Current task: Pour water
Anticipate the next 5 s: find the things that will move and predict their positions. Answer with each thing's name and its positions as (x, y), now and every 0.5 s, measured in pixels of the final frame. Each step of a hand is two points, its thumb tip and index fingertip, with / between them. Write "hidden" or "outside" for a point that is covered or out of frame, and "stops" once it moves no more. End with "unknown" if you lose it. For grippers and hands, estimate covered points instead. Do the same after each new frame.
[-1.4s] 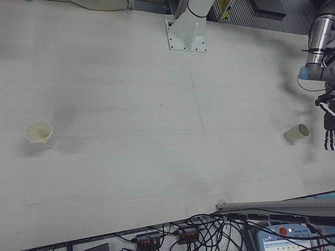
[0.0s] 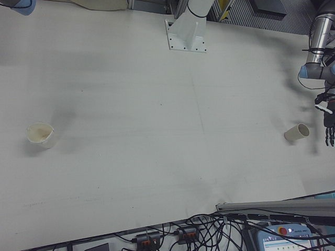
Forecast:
beige cylindrical cup: (297, 132) (296, 133) (295, 133) (295, 133) (294, 133) (293, 133) (293, 132) (293, 132) (294, 132) (298, 130) (303, 127)
right robot hand: (315, 106)/(333, 146) (306, 109)/(323, 148) (296, 112)/(313, 150) (290, 116)/(309, 152) (287, 119)/(307, 153) (284, 122)/(305, 153) (282, 121)/(297, 151) (281, 122)/(291, 147) (283, 128)/(291, 141) (287, 127)/(295, 136) (293, 123)/(301, 133)

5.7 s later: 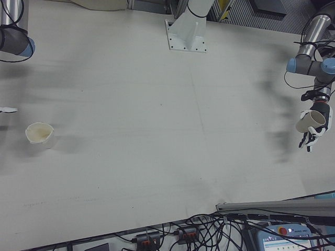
white paper cup: (41, 135) (42, 135) (44, 135) (48, 133) (63, 114) (78, 96) (105, 82) (158, 75) (211, 69) (200, 34) hidden
beige cylindrical cup: (310, 122) (314, 122) (318, 121) (321, 121) (313, 119) (306, 117) (290, 113) (256, 105) (221, 97) (222, 95) (239, 104)
left robot hand: (17, 110)/(0, 149) (32, 115)/(17, 151) (47, 120)/(34, 153) (62, 121)/(51, 151) (71, 101)/(66, 128) (80, 81)/(81, 106) (104, 66)/(109, 90) (159, 62)/(162, 89) (215, 59)/(216, 87) (204, 25)/(206, 52) outside
right robot hand: (301, 118)/(309, 128) (305, 118)/(314, 127) (309, 118)/(318, 127) (311, 117)/(321, 127) (303, 115)/(312, 124) (295, 113)/(304, 122) (279, 108)/(287, 117) (246, 99)/(250, 108) (213, 90)/(214, 100) (213, 88)/(215, 98) (229, 97)/(233, 107)

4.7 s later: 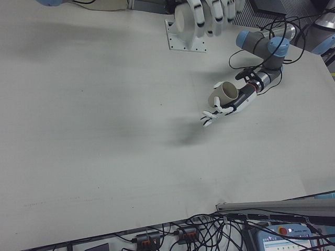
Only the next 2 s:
white paper cup: (194, 18) hidden hidden (5, 143) (2, 157)
beige cylindrical cup: (223, 95) (249, 110) (280, 117) (312, 123) (326, 125)
left robot hand: (197, 10)/(200, 36) outside outside (17, 136)/(3, 163) (11, 149)/(0, 174)
right robot hand: (214, 87)/(216, 97) (240, 104)/(244, 114) (271, 112)/(277, 122) (302, 119)/(310, 128) (317, 122)/(326, 130)

